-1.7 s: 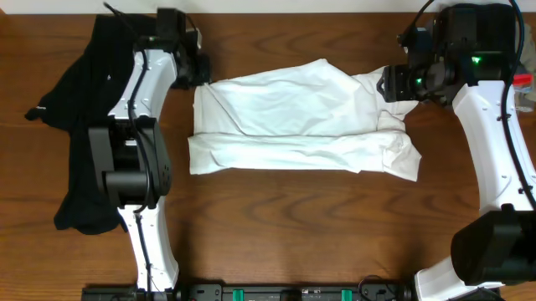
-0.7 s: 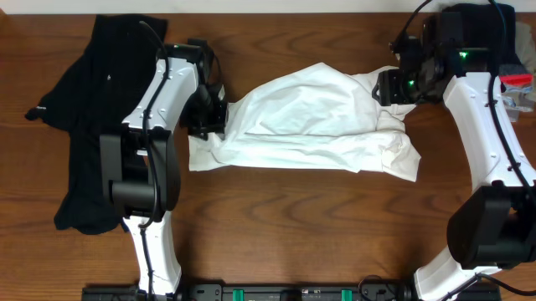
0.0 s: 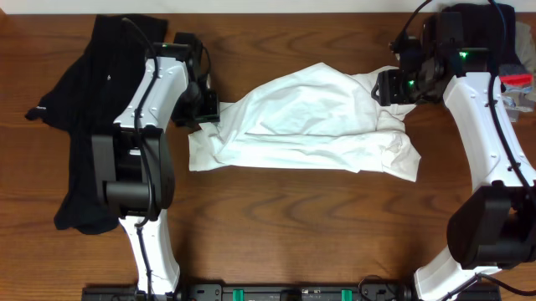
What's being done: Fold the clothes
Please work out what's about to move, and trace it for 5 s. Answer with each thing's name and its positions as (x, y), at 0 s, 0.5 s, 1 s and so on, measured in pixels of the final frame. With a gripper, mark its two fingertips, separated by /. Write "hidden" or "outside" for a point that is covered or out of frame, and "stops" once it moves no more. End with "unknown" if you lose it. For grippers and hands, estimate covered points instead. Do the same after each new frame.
white t-shirt: (308, 125) (308, 125) (308, 125) (300, 114) (287, 99) (286, 101) (286, 101) (284, 92) (276, 69) (278, 75) (287, 113)
robot's left gripper: (197, 125)/(217, 123) (195, 129)/(215, 125) (202, 117)/(211, 115) (192, 64)/(193, 63) (182, 34)/(183, 34) (189, 39)/(190, 39) (189, 41)/(190, 41) (189, 42)/(190, 42) (165, 36)/(166, 36) (125, 39)/(126, 39) (159, 118)/(160, 117)
robot's right gripper: (373, 94)/(395, 92) (373, 94)/(396, 92) (373, 92)/(396, 91) (373, 87)/(395, 86) (374, 60)/(396, 57) (366, 67)/(388, 65) (373, 75)/(394, 75) (388, 80)/(390, 80) (412, 53)/(412, 53) (436, 48)/(436, 48) (413, 113)/(413, 113)

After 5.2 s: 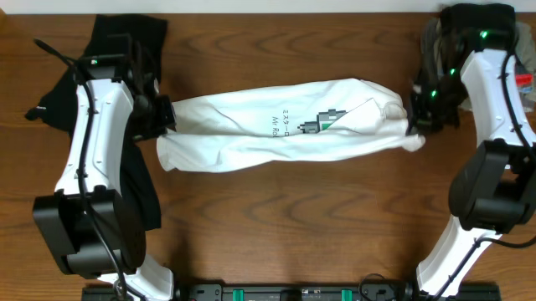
white t-shirt: (289, 125) (296, 132) (296, 132) (296, 132) (296, 132) (289, 120) (306, 102) (308, 78) (301, 83) (287, 137) (293, 144)
robot's left gripper: (165, 134)/(166, 134) (165, 131)/(166, 131) (165, 123)/(166, 123) (165, 122)/(166, 122) (165, 121)/(166, 121) (155, 83)/(156, 83) (151, 78)/(152, 77) (142, 57)/(143, 57) (73, 23)/(74, 23) (16, 91)/(18, 91) (80, 31)/(82, 30)
robot's right gripper: (409, 138)/(409, 138) (405, 145)/(423, 149) (375, 96)/(391, 96) (367, 105)/(380, 103) (370, 109)/(371, 109) (394, 69)/(394, 69) (449, 43)/(449, 43) (454, 40)/(454, 40) outside outside outside

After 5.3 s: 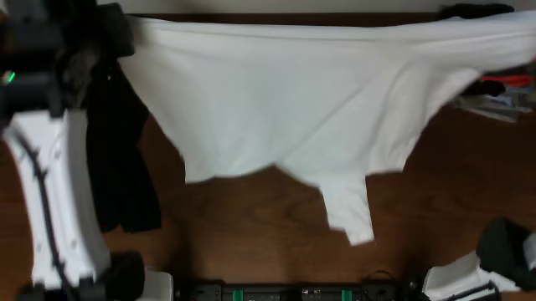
white t-shirt: (306, 99) (306, 81) (306, 85) (306, 106) (309, 108) (297, 106) (285, 103) stops
robot's left gripper: (116, 23)/(117, 23) (130, 19)/(131, 19) (108, 8)/(109, 8) (54, 39)/(56, 39) (99, 21)/(101, 21) (139, 30)/(140, 29) (159, 19)/(159, 19) (176, 17)/(177, 17) (165, 15)/(189, 14) (141, 33)/(179, 30) (126, 102)/(170, 94)
robot's right gripper: outside (514, 15)/(514, 15) outside outside outside (500, 30)/(500, 30) (433, 29)/(433, 29) (414, 24)/(414, 24) (397, 23)/(413, 23) (396, 29)/(431, 32) (396, 50)/(436, 56)

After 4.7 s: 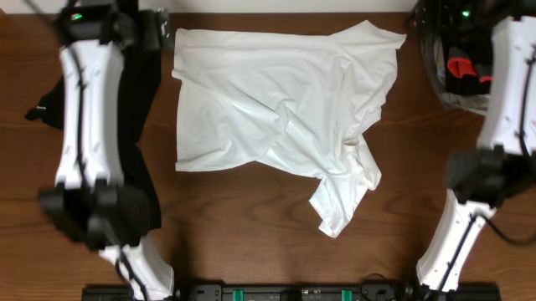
white t-shirt: (285, 106) (285, 106) (285, 106) (285, 106) (285, 106) (291, 108) (298, 110) stops
robot's left gripper: (119, 41)/(165, 38) (136, 124)/(177, 116) (163, 167)/(195, 160) (180, 179)/(197, 174) (188, 173)/(189, 173) stops
robot's right gripper: (406, 25)/(444, 30) (372, 65)/(412, 71) (347, 128)/(382, 128) (330, 155)/(356, 150) (351, 151)/(355, 151) (393, 149)/(393, 149) (415, 148)/(432, 154) (410, 137)/(436, 148) (390, 177)/(409, 183) (383, 183)/(398, 190) (384, 200)/(395, 206)

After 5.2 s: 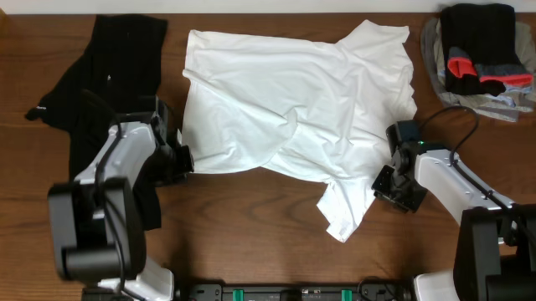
white t-shirt: (301, 111) (301, 111) (301, 111) (301, 111) (301, 111) (301, 111) (301, 111) (301, 111) (303, 112) (310, 114) (312, 115)
robot's left gripper: (185, 177)/(186, 177) (182, 146)/(184, 146) (190, 158)/(190, 158) stops
robot's right gripper: (383, 198)/(394, 205) (383, 198)/(394, 204) (383, 198)/(394, 204) (386, 196)/(393, 201) (406, 192)/(406, 192) (394, 150)/(394, 150) (382, 177)/(382, 177) (392, 174)/(392, 174) (395, 190)/(395, 190) (414, 173)/(423, 180) (411, 147)/(442, 168)

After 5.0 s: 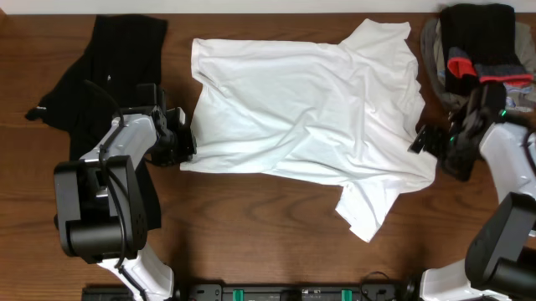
robot's left gripper: (193, 156)/(193, 156) (193, 156)/(193, 156) (193, 156)/(193, 156) (193, 156)/(193, 156) (193, 156)/(193, 156) (192, 156)/(193, 156) (183, 174)/(204, 169) (176, 175)/(204, 169) (174, 173)/(204, 166) (176, 180)/(202, 176) (189, 187)/(190, 187)
robot's right gripper: (411, 147)/(442, 168) (365, 173)/(400, 185) (349, 229)/(376, 234) (347, 238)/(369, 244) (351, 229)/(363, 234) (363, 228)/(363, 228) (370, 199)/(370, 199) (370, 198)/(370, 198) (370, 198)/(370, 198) (370, 197)/(370, 197) (373, 199)/(373, 199)

